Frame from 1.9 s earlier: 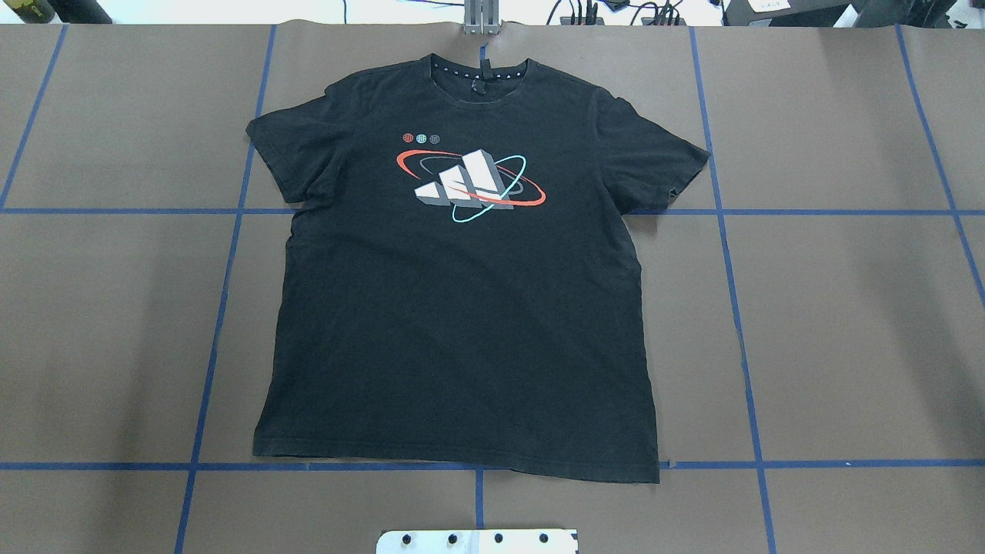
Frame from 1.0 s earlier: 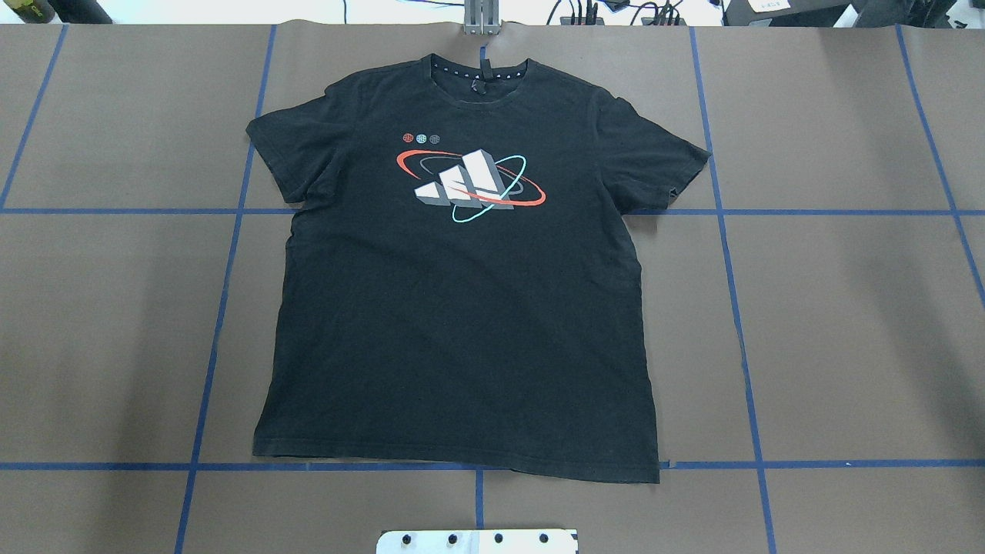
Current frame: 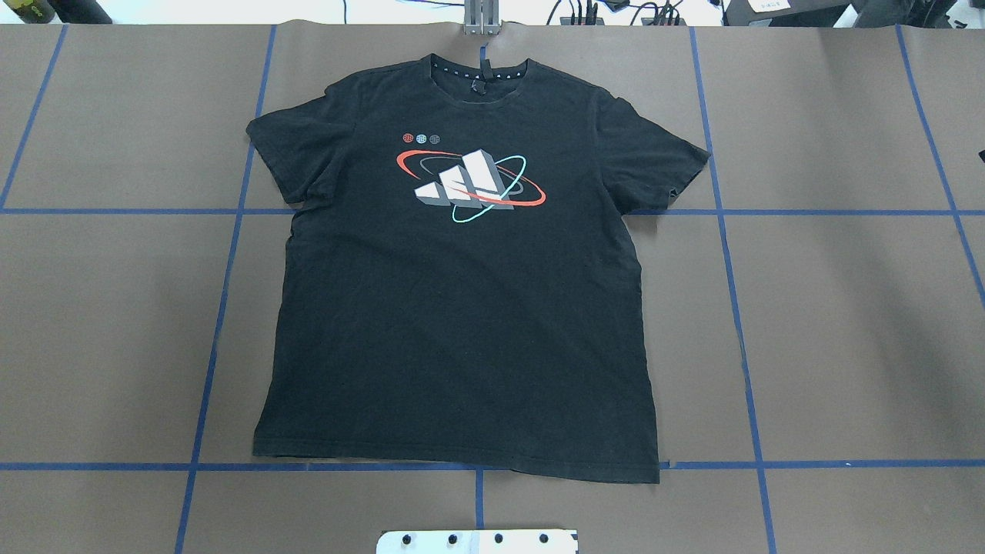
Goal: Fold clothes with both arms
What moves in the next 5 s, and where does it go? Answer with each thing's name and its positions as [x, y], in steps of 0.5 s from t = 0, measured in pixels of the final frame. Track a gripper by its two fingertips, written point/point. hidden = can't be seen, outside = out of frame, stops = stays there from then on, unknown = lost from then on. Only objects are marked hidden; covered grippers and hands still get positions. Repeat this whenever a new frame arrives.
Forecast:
robot's left gripper: outside outside outside/[45, 92] [6, 65]/[52, 100] [11, 69]/[56, 104] stops
robot's right gripper: [983, 158]/outside [888, 123]/[942, 107] [758, 118]/[812, 112] [680, 138]/[727, 138] [678, 148]/[718, 147] [686, 151]/[712, 150] [696, 149]/[696, 149] [675, 121]/[675, 121] [598, 93]/[598, 93] [539, 105]/[539, 105] [518, 123]/[528, 126]

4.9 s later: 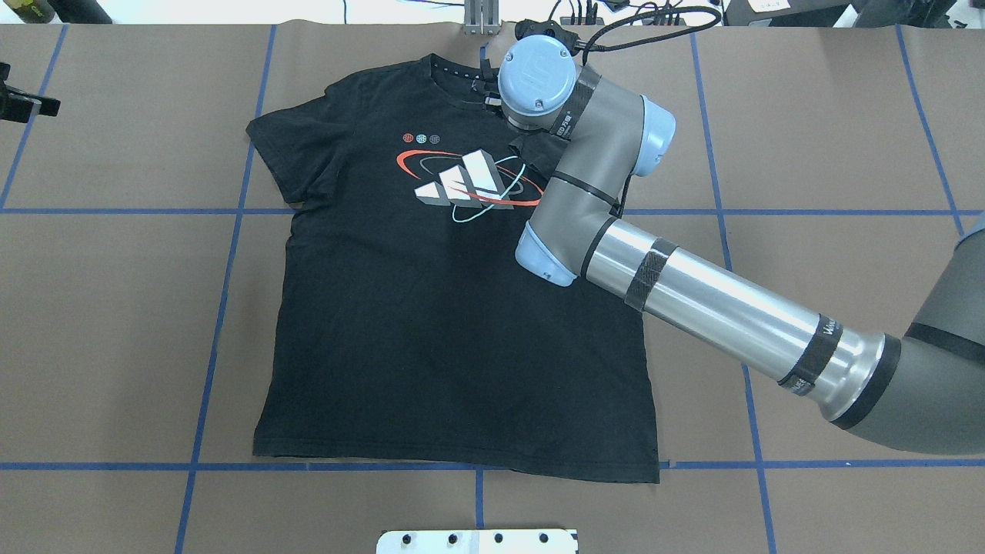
robot's left gripper: [12, 73]/[57, 107] [27, 65]/[74, 94] [138, 65]/[189, 76] [212, 88]/[261, 91] [225, 108]/[271, 110] [233, 117]/[271, 120] [247, 129]/[274, 131] [248, 130]/[268, 131] [262, 126]/[263, 126] [282, 113]/[283, 113] [323, 93]/[324, 93]
robot's right gripper: [521, 123]/[527, 125] [518, 103]/[560, 111] [639, 105]/[701, 105] [772, 136]/[834, 128] [862, 167]/[919, 156] [875, 168]/[933, 157] stops

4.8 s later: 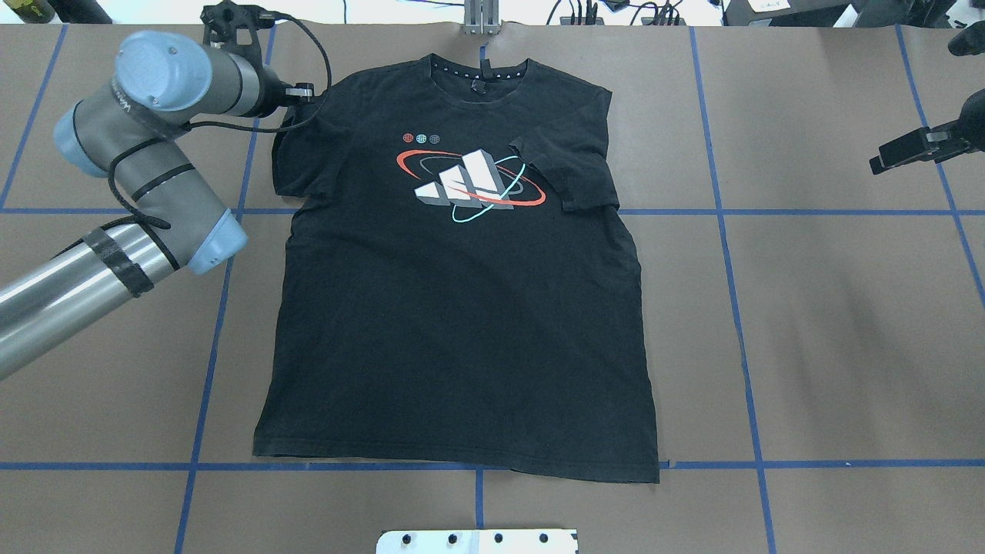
robot's left gripper: [301, 100]/[301, 100] [365, 93]/[365, 93] [400, 107]/[400, 106] [394, 110]/[418, 106] [340, 120]/[396, 119] [274, 160]/[335, 164] [244, 252]/[303, 261] [237, 357]/[295, 364] [241, 424]/[299, 429] [252, 435]/[292, 439] [253, 437]/[287, 440]
robot's right gripper: [874, 167]/[931, 156] [873, 167]/[930, 156] [871, 165]/[928, 155] [865, 161]/[923, 151] [817, 147]/[876, 146] [730, 196]/[791, 202] [689, 310]/[753, 318] [679, 390]/[744, 397] [671, 403]/[735, 410] stops

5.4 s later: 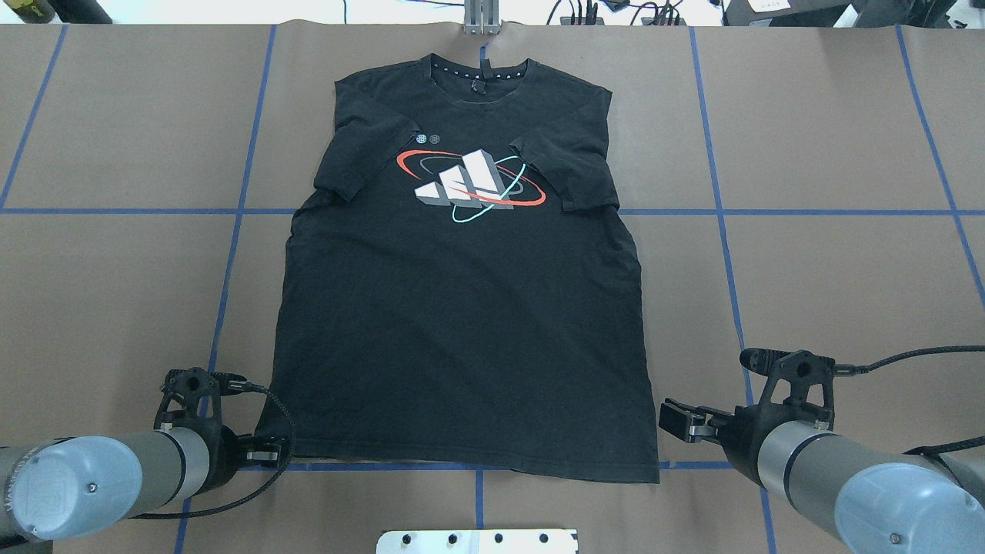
robot's left gripper: [253, 440]/[286, 443] [255, 447]/[284, 449] [255, 449]/[283, 451] [252, 453]/[278, 455] [259, 454]/[272, 455] [268, 450]/[268, 450] [273, 446]/[273, 446] stops
robot's right gripper: [669, 406]/[733, 413] [669, 406]/[733, 413] [668, 406]/[733, 413] [668, 407]/[732, 413] [666, 406]/[730, 413] [648, 405]/[711, 411] [612, 420]/[673, 427] [632, 448]/[675, 451] [644, 460]/[674, 462] [649, 465]/[664, 465] [648, 466]/[661, 467]

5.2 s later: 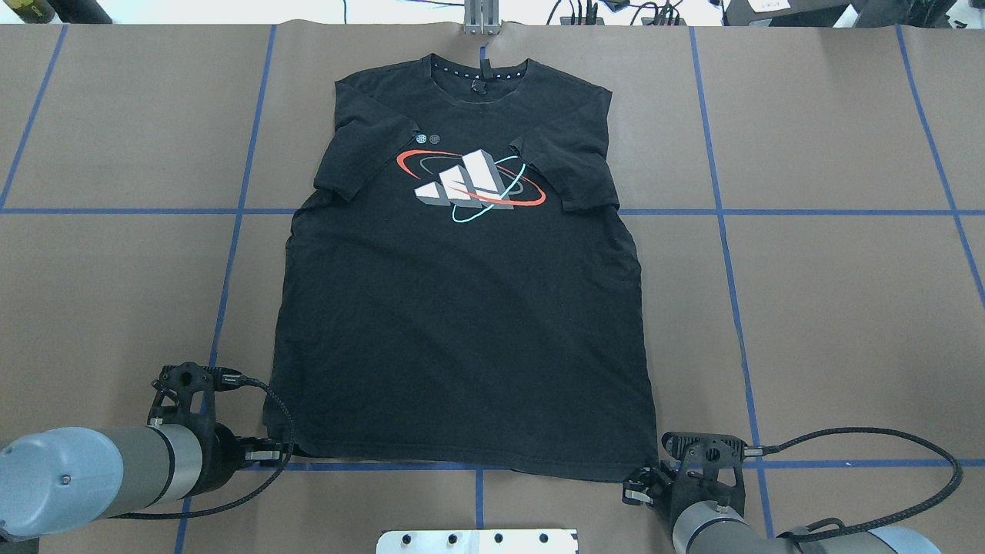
black printed T-shirt: [465, 277] [465, 277] [465, 277] [465, 276] [467, 315] [469, 354] [470, 356] [472, 319] [473, 283] [474, 262] [473, 257]
robot's left gripper: [275, 445]/[275, 445] [276, 446]/[276, 446] [277, 445]/[277, 445] [277, 437]/[277, 437] [258, 405]/[259, 405] [228, 465]/[229, 465] [241, 488]/[241, 488] [293, 312]/[293, 312] [274, 196]/[274, 196] [291, 143]/[291, 143] [304, 139]/[305, 139]
robot's right gripper: [648, 466]/[661, 467] [651, 467]/[659, 467] [653, 466]/[654, 466] [653, 427]/[654, 427] [670, 384]/[670, 385] [678, 511]/[679, 511] [691, 492]/[693, 492] [647, 334]/[648, 334] [679, 227]/[680, 228] [665, 177]/[666, 178] [655, 162]/[655, 162]

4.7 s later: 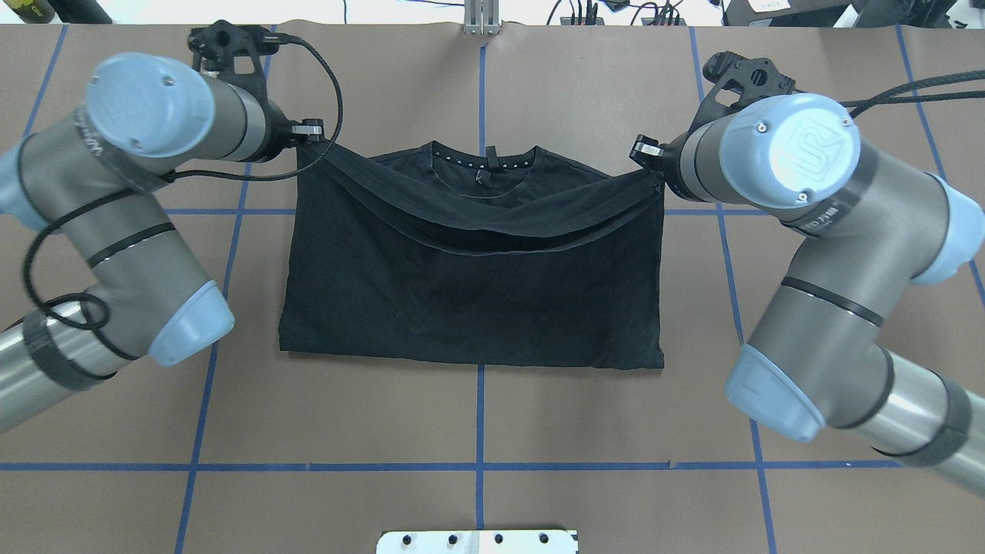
robot's left gripper: [299, 139]/[299, 139] [306, 138]/[306, 138] [308, 144]/[309, 144] [310, 141]/[310, 141] [286, 129]/[323, 139] [241, 181]/[294, 197] [267, 275]/[316, 289] [266, 298]/[313, 311] [280, 303]/[312, 312] [293, 310]/[312, 315] [300, 313]/[305, 314]
robot's right gripper: [661, 171]/[662, 171] [656, 161]/[657, 161] [656, 165]/[657, 165] [659, 166]/[660, 167] [648, 148]/[686, 156] [650, 160]/[711, 171] [660, 174]/[721, 183] stops

